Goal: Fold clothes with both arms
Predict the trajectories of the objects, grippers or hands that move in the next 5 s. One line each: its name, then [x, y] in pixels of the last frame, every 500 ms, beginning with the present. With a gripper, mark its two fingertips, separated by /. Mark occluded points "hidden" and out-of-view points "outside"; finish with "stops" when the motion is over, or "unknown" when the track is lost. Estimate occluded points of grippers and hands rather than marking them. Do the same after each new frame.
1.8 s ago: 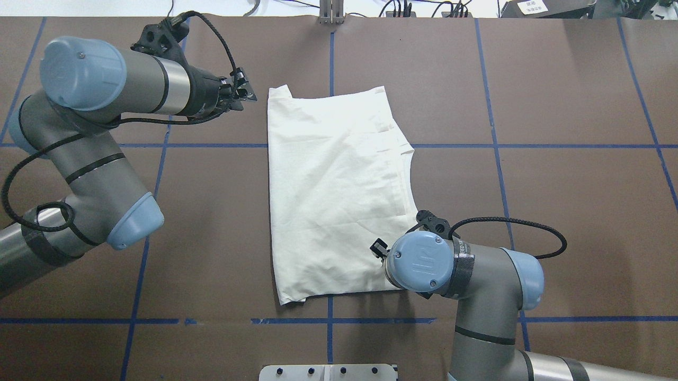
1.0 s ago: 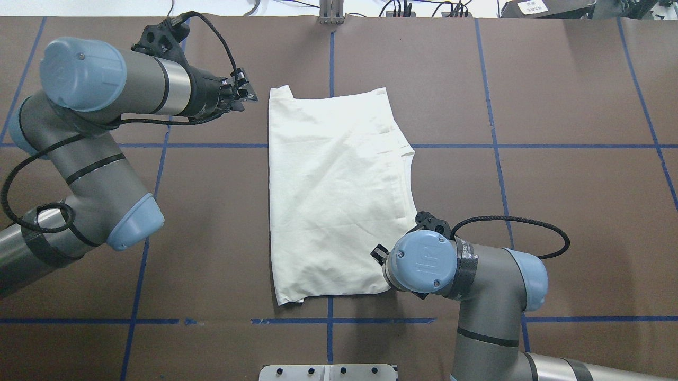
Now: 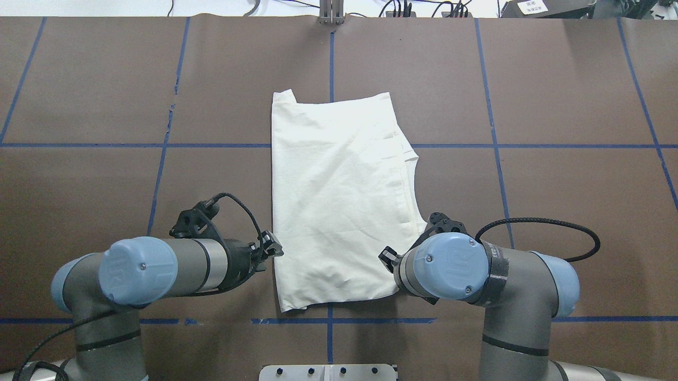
white folded shirt: [340, 201] [340, 201] [340, 201] [340, 201] [340, 205] [340, 201] [340, 181] [341, 171] [340, 160] [340, 152] [340, 152]
robot's left gripper: [265, 263]/[281, 250] [272, 304]/[288, 291] [276, 313]/[290, 303] [287, 307]/[288, 306] [289, 305]/[290, 304] [287, 250]/[287, 249] [289, 171]/[289, 171] [294, 131]/[295, 131] [283, 107]/[284, 106] [264, 90]/[289, 73] [244, 89]/[275, 67]
robot's right gripper: [400, 277]/[401, 278] [400, 277]/[401, 278] [400, 277]/[401, 278] [400, 278]/[401, 279] [393, 287]/[394, 288] [394, 244]/[396, 246] [392, 171]/[393, 173] [386, 141]/[387, 143] [381, 122]/[384, 125] [370, 92]/[394, 112] [355, 144]/[365, 151]

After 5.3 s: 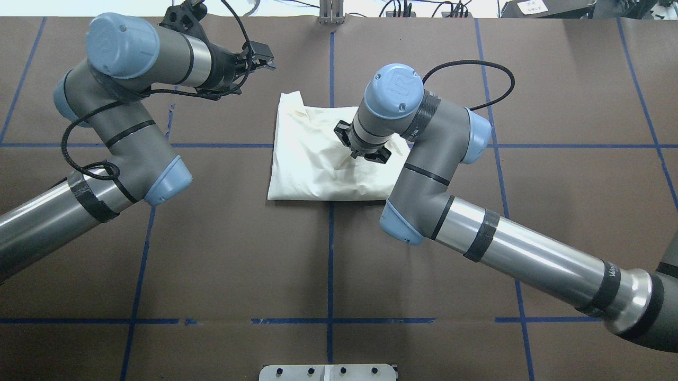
robot's left gripper: [241, 89]/[272, 67] [238, 90]/[270, 68] [240, 93]/[271, 70] [281, 117]/[311, 96] [328, 143]/[341, 137] [347, 157]/[347, 157] [326, 121]/[326, 121] [308, 79]/[309, 79] [316, 127]/[316, 127] [311, 151]/[311, 151] [270, 114]/[270, 114]
robot's right gripper: [355, 154]/[355, 154] [362, 131]/[362, 131] [387, 82]/[387, 82] [439, 59]/[439, 59] [470, 61]/[470, 61] [473, 63]/[473, 63] [473, 65]/[473, 65] [473, 66]/[473, 66] [494, 78]/[494, 78] [502, 79]/[502, 79] [501, 80]/[501, 80]

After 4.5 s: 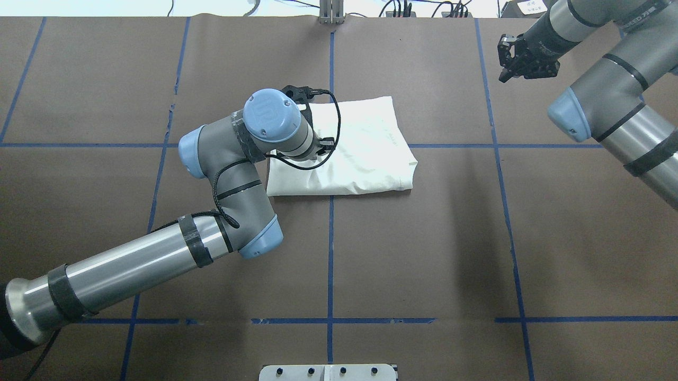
robot's left gripper: [313, 154]/[313, 154] [272, 114]/[273, 114] [235, 105]/[235, 105] [162, 58]/[162, 58] [29, 52]/[33, 53] outside outside outside outside stops
robot's right gripper: [502, 79]/[502, 79] [501, 80]/[501, 80] [502, 78]/[502, 78] [563, 61]/[563, 61] [677, 66]/[677, 66] outside outside outside outside stops

